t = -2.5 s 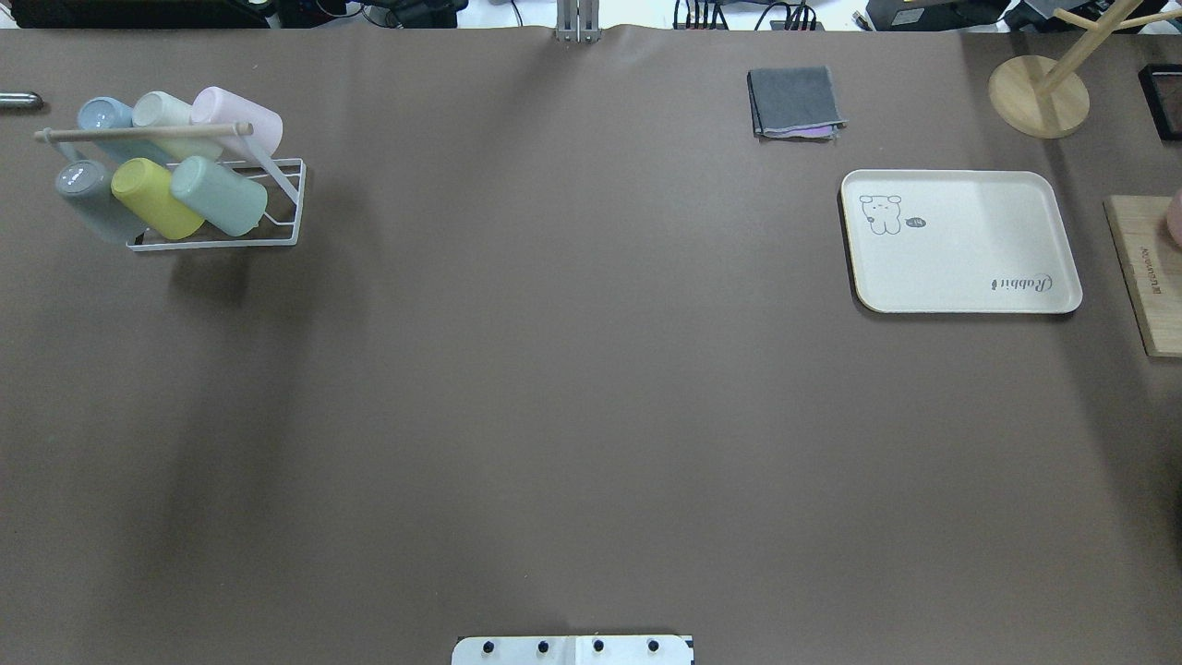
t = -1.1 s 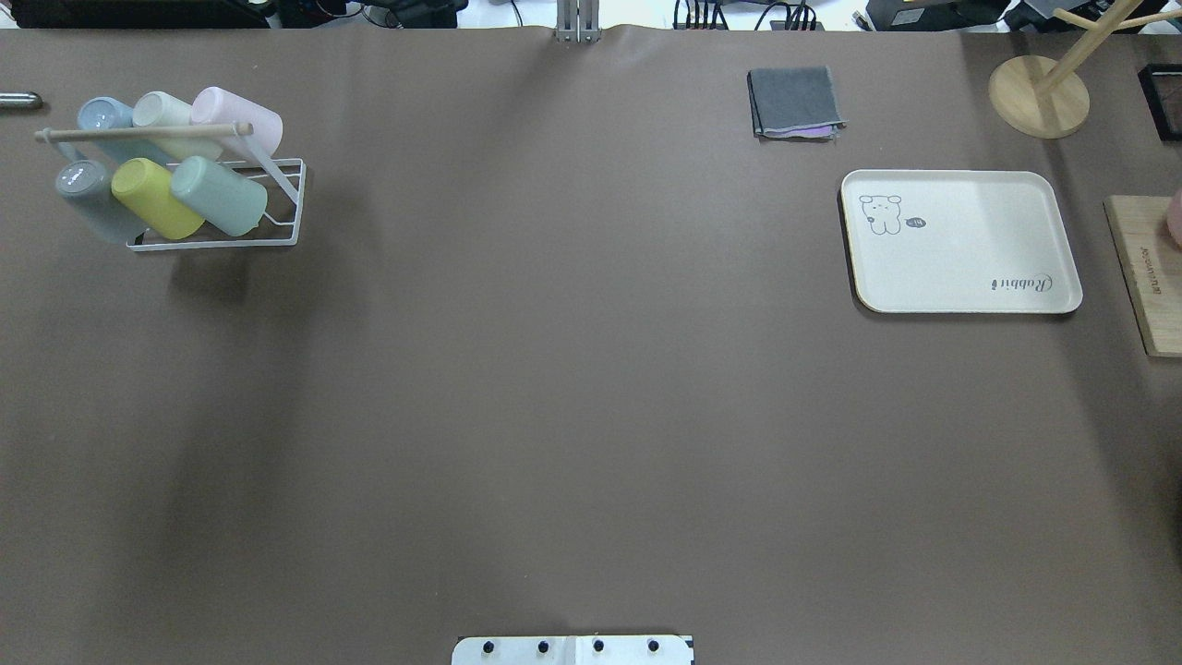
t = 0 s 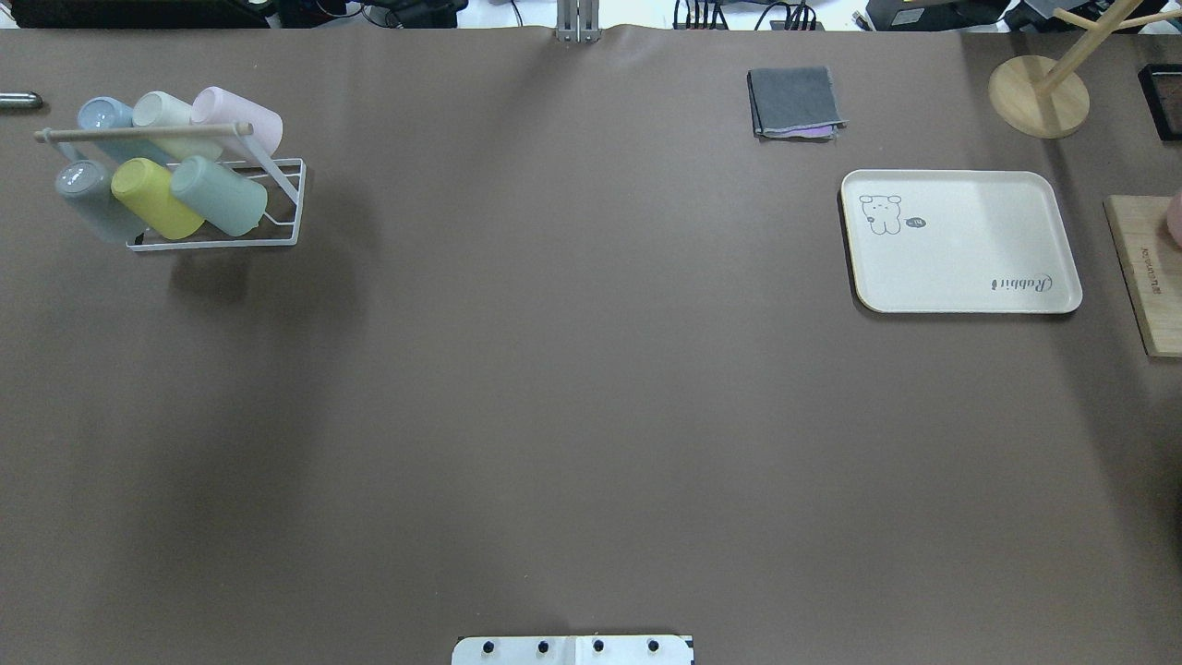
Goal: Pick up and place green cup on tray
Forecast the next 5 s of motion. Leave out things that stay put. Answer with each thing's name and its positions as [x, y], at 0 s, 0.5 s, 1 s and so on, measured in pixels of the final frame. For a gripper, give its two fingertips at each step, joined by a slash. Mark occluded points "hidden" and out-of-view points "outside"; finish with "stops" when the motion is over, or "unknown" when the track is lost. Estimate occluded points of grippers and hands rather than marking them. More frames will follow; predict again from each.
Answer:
robot's left gripper: outside outside outside [42, 207]/[108, 255] [129, 180]/[179, 251] [199, 156]/[217, 240] [242, 162]/[221, 239] [293, 212]/[245, 270] [257, 245]/[200, 295] [242, 247]/[185, 295] [244, 229]/[193, 277]
robot's right gripper: outside outside outside [1170, 235]/outside [1077, 237]/[1136, 224] [1061, 255]/[1119, 242] [1043, 252]/[1098, 239] [1041, 256]/[1092, 244] [1049, 263]/[1091, 254] [1055, 263]/[1084, 257] [1058, 260]/[1075, 256]

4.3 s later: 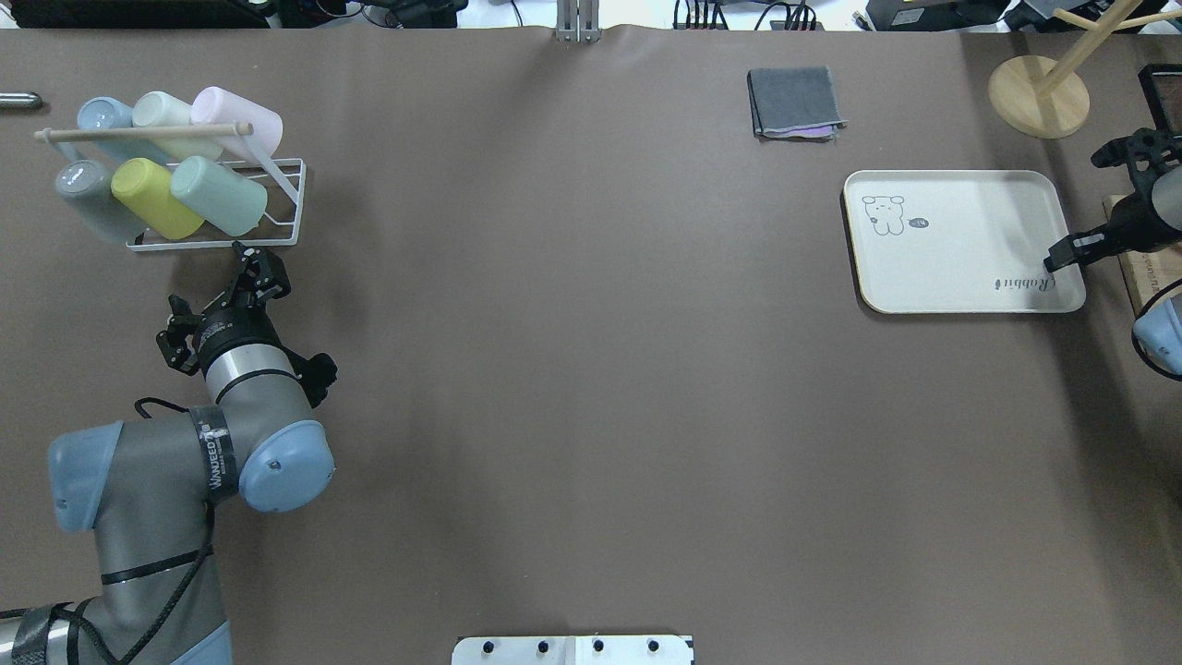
white rectangular tray: [964, 242] [961, 246] [957, 249] [955, 249] [956, 249] [958, 253] [957, 260] [949, 246] [941, 232] [920, 199] [858, 173]
robot's left gripper: [238, 248]/[180, 296] [249, 240]/[196, 288] [233, 213]/[184, 262] [234, 210]/[187, 258] [260, 174]/[211, 222] [255, 162]/[209, 210] [254, 167]/[209, 215] stops
robot's right gripper: [1053, 264]/[1087, 256] [1058, 262]/[1079, 258] [1059, 255]/[1072, 252] [1061, 253]/[1074, 250] [1069, 262]/[1083, 259] [1065, 255]/[1075, 253] [1066, 254]/[1072, 253] [1064, 250]/[1068, 249] [1058, 229]/[1060, 229] [1046, 187]/[1048, 187] [998, 151]/[1000, 152]

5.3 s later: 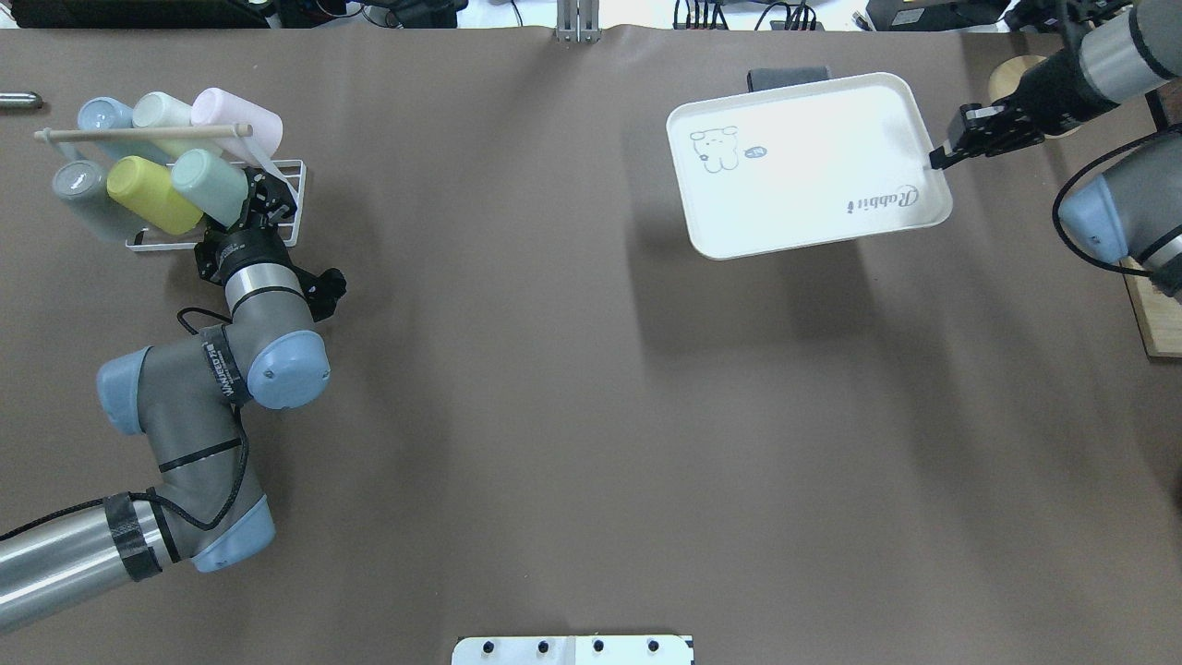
green cup: [214, 187] [212, 181] [210, 176] [202, 168] [188, 150] [171, 125] [177, 112] [214, 116] [297, 147] [389, 186] [456, 224]
white rectangular tray: [809, 164] [717, 204] [626, 243] [575, 278] [567, 300] stops
robot's left gripper: [250, 173]/[213, 210] [252, 164]/[213, 201] [252, 161]/[211, 199] [243, 154]/[201, 191] [232, 139]/[187, 176] [214, 116]/[163, 153] [221, 86]/[174, 127] [260, 95]/[233, 146] [325, 121]/[328, 182] [393, 150]/[414, 210] [448, 208]/[478, 259]
robot's right gripper: [934, 160]/[937, 161] [793, 219]/[796, 220] [716, 264]/[719, 265] [693, 294]/[695, 294] [683, 314]/[686, 315] [670, 308]/[697, 313] [705, 256]/[759, 269] [809, 225]/[868, 223] [1000, 216]/[1070, 183] outside outside

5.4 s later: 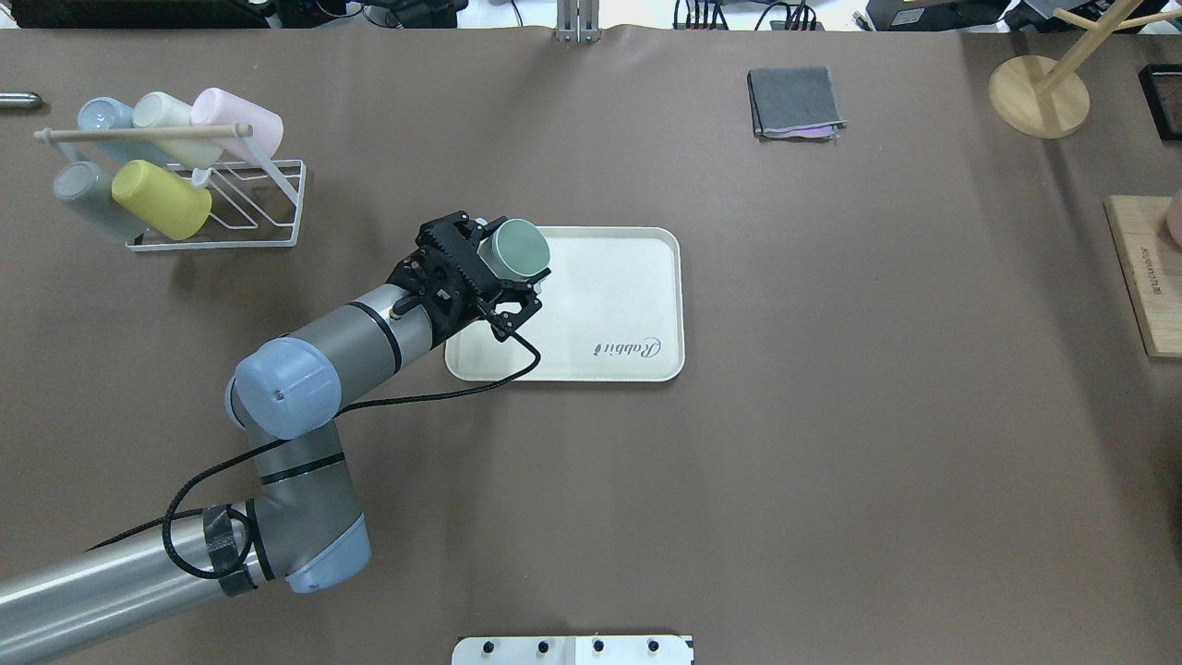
green cup: [512, 255] [543, 265] [552, 270] [557, 272] [567, 278] [577, 284] [580, 284] [580, 284] [581, 282] stops
robot's left gripper: [505, 224]/[542, 270] [536, 239]/[576, 279] [540, 246]/[583, 276] [533, 250]/[577, 272] [554, 255]/[599, 272] [563, 260]/[610, 277] [564, 260]/[613, 278] [564, 260]/[613, 278] [561, 261]/[612, 280] [560, 262]/[612, 281] [569, 256]/[622, 276]

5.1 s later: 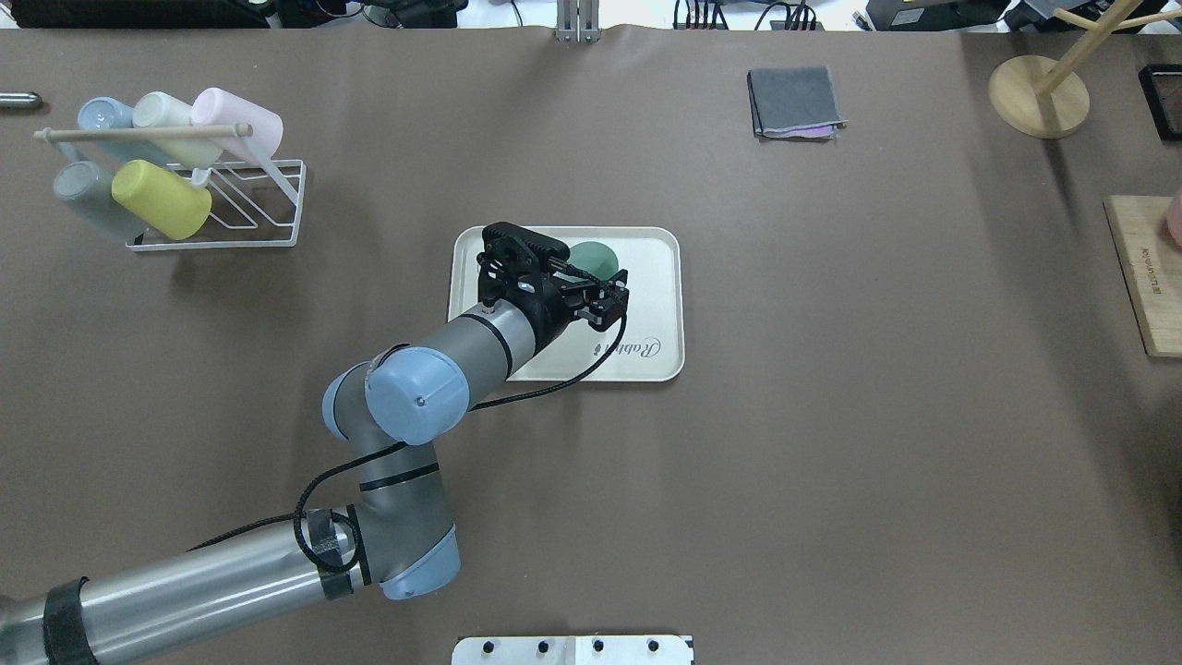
robot's left gripper: [568, 256]/[622, 276] [554, 261]/[607, 281] [546, 264]/[602, 284] [547, 251]/[610, 275] [459, 203]/[528, 227] [242, 127]/[313, 135] outside/[29, 88] outside outside outside outside

